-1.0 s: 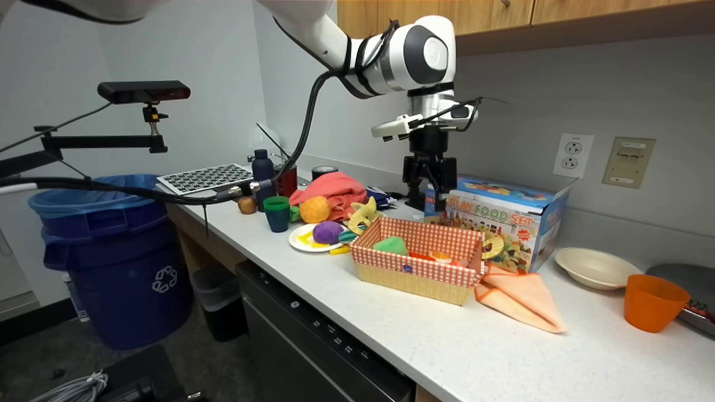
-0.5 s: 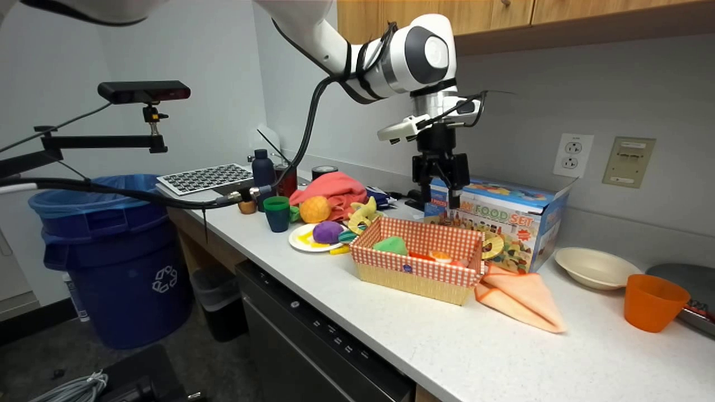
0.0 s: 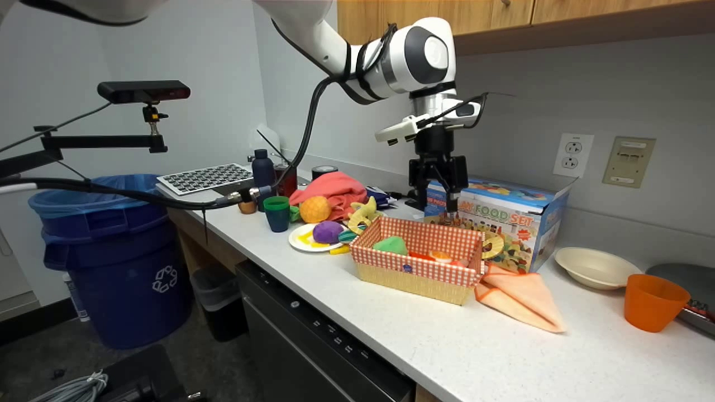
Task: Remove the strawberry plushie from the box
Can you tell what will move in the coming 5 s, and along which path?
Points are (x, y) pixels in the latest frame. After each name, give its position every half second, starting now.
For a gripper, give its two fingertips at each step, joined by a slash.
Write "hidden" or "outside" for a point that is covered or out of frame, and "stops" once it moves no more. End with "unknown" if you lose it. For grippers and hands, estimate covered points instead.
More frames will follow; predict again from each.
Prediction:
gripper: (453, 213)/(425, 208) (452, 213)/(425, 209) (455, 213)/(426, 209) (431, 190)/(394, 191) (417, 206)/(380, 205) (404, 216)/(373, 217) (402, 214)/(373, 216) (425, 219)/(396, 216) (445, 240)/(417, 233) (458, 269)/(432, 259) (456, 276)/(434, 264)

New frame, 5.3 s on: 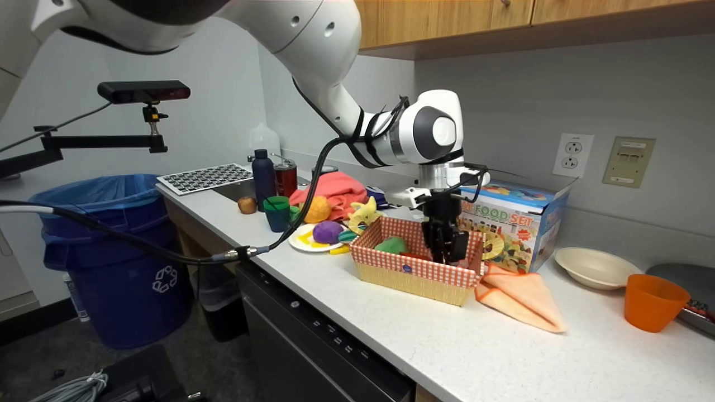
red strawberry plushie: (456, 270) (457, 267) (464, 249) (456, 226) (406, 141) (340, 145) (328, 165) (328, 184) (325, 208) (323, 222) (323, 222)
gripper: (452, 279)/(439, 271) (449, 273)/(449, 273) (457, 248)/(456, 248) (451, 229)/(450, 229) (402, 143)/(401, 143) (330, 137)/(329, 137) (328, 166)/(327, 166) (326, 169)/(325, 169) (333, 167)/(320, 162) (343, 162)/(318, 151) (344, 158)/(319, 147)

